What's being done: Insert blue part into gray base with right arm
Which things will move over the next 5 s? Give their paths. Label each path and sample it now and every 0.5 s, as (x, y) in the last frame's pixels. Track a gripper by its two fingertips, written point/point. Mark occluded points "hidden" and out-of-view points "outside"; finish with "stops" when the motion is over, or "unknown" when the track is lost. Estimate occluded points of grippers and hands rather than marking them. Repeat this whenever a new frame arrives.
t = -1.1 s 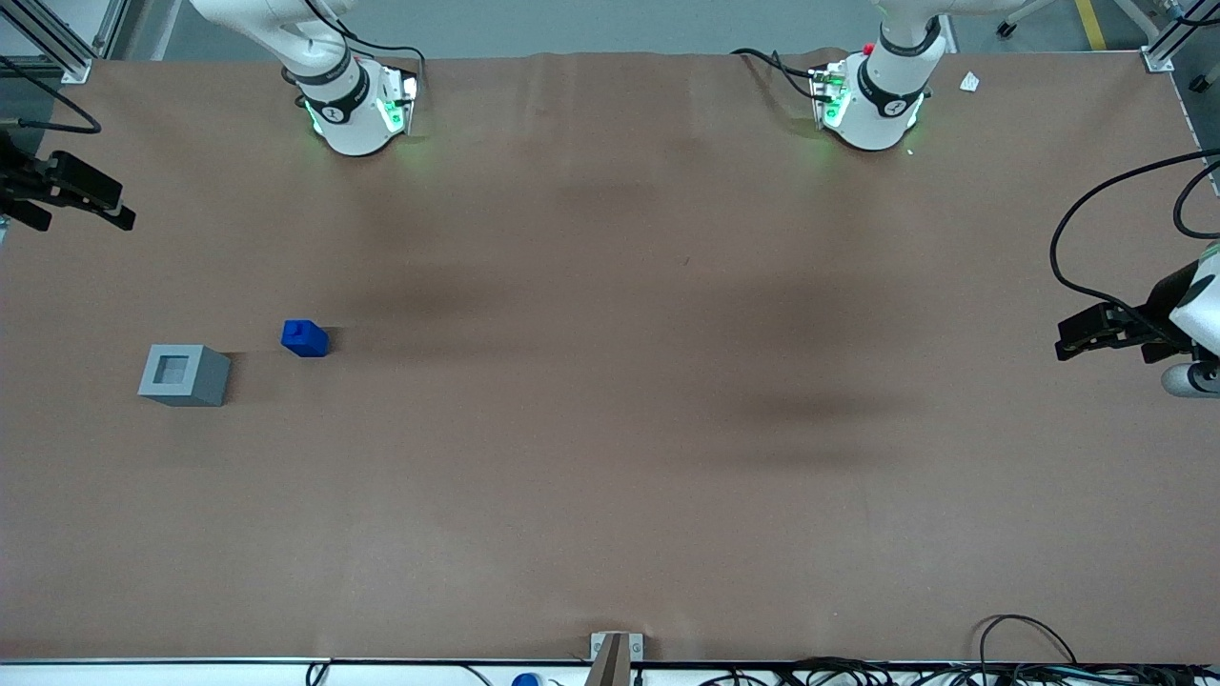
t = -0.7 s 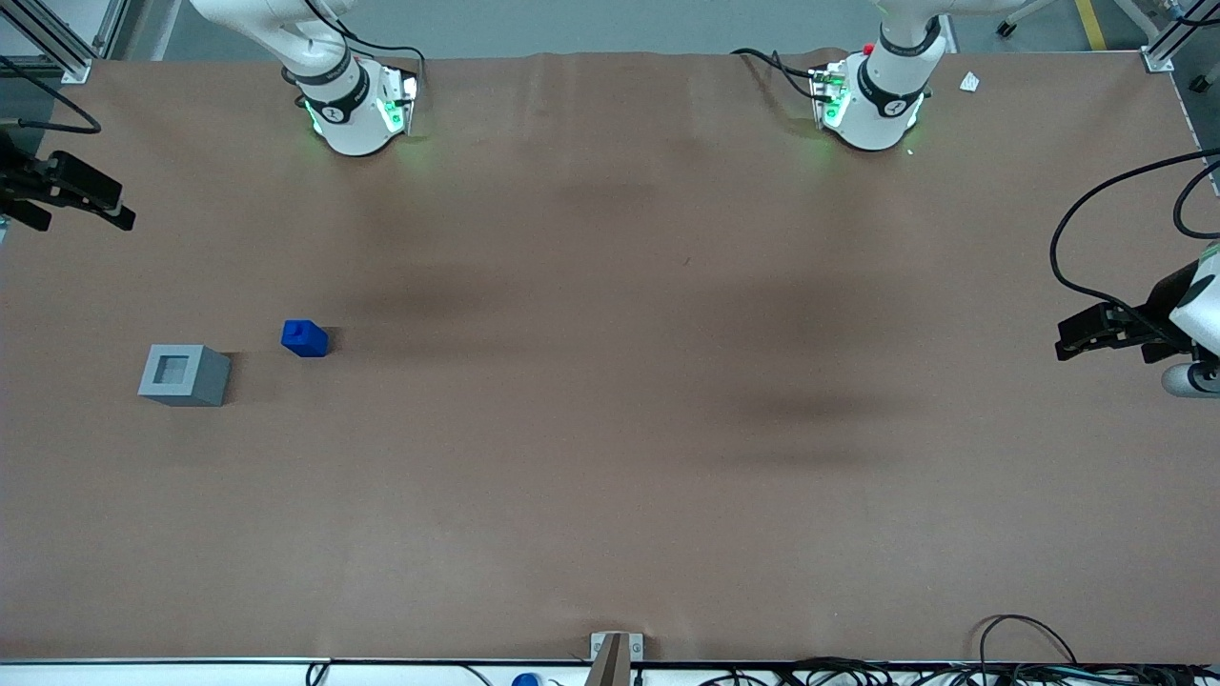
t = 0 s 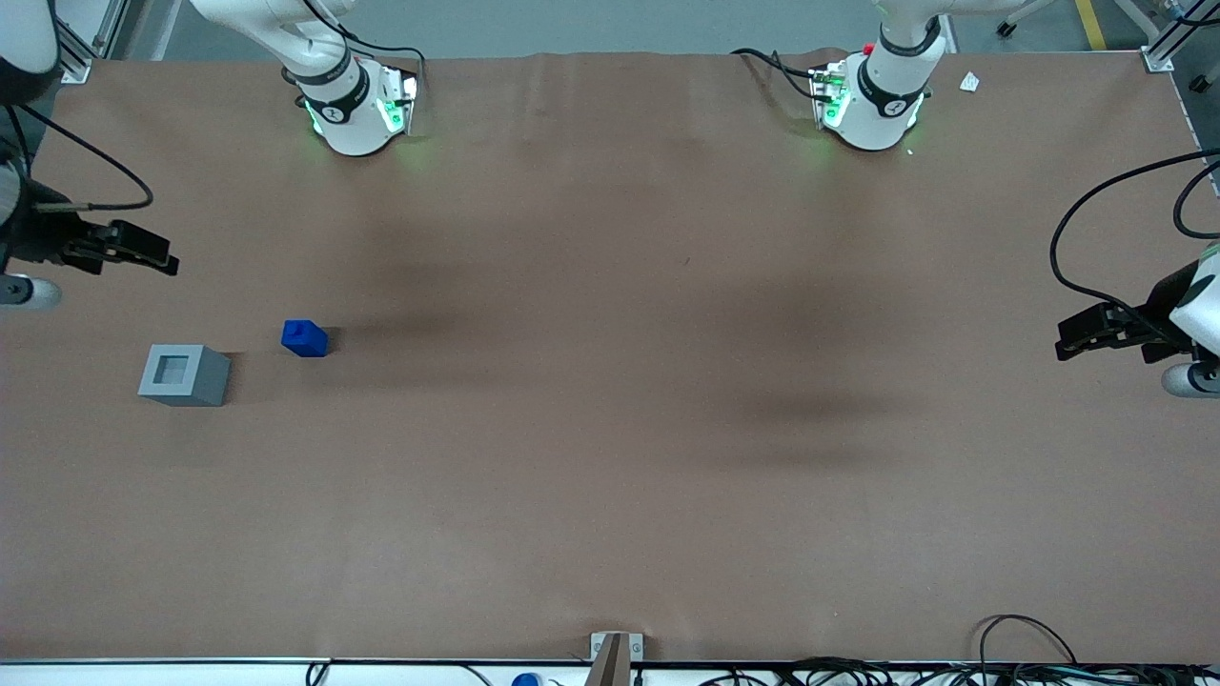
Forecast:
blue block: (305, 337) (305, 337) (305, 337) (305, 337) (305, 337) (304, 338) (302, 339) (295, 340) (261, 343) (212, 347) (178, 348)
gripper: (104, 267)/(172, 267) (153, 286)/(213, 288) (195, 312)/(250, 315) (230, 319)/(282, 322) (249, 330)/(299, 331) (271, 333)/(316, 334) (283, 335)/(314, 335) (286, 336)/(311, 337) (246, 338)/(272, 340) (191, 342)/(218, 346) (151, 344)/(179, 348)

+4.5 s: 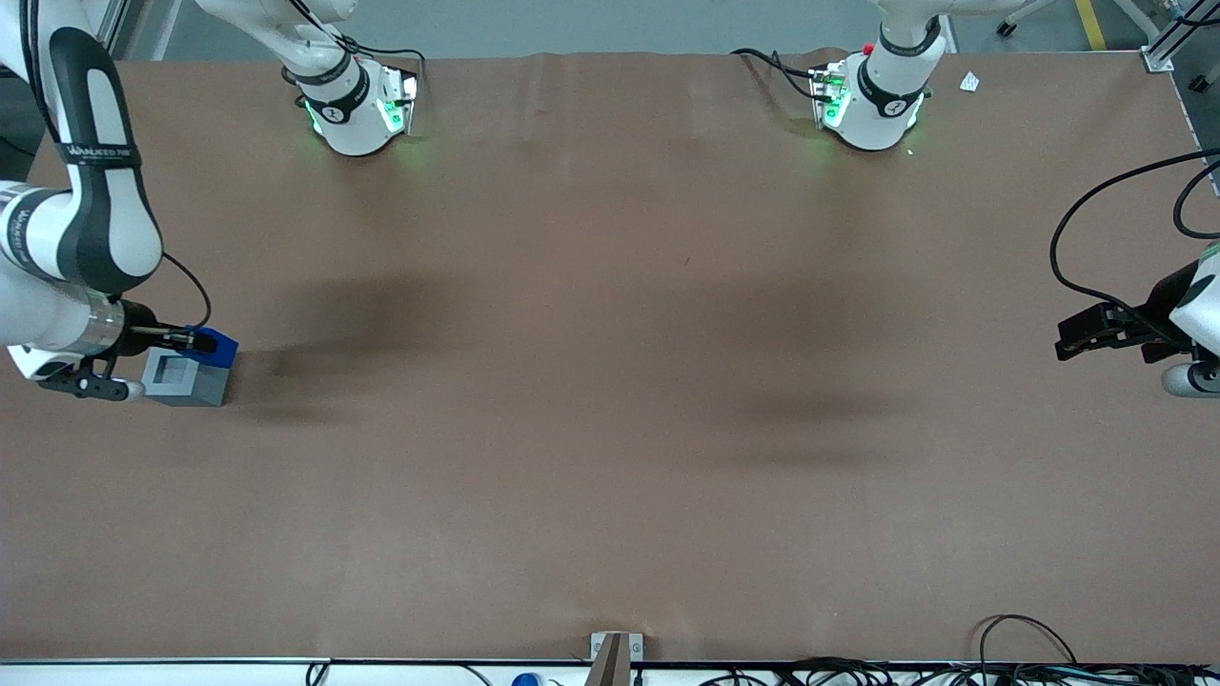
blue block: (212, 347) (178, 348) (155, 352) (154, 360) stops
gripper: (190, 342)/(218, 346) (151, 344)/(179, 348) (131, 347)/(159, 349) (135, 358)/(162, 359) (140, 361)/(167, 361) (142, 361)/(169, 361) (142, 362)/(170, 361) (124, 362)/(174, 361) (108, 353)/(161, 350) (94, 314)/(154, 315) (86, 262)/(153, 262)

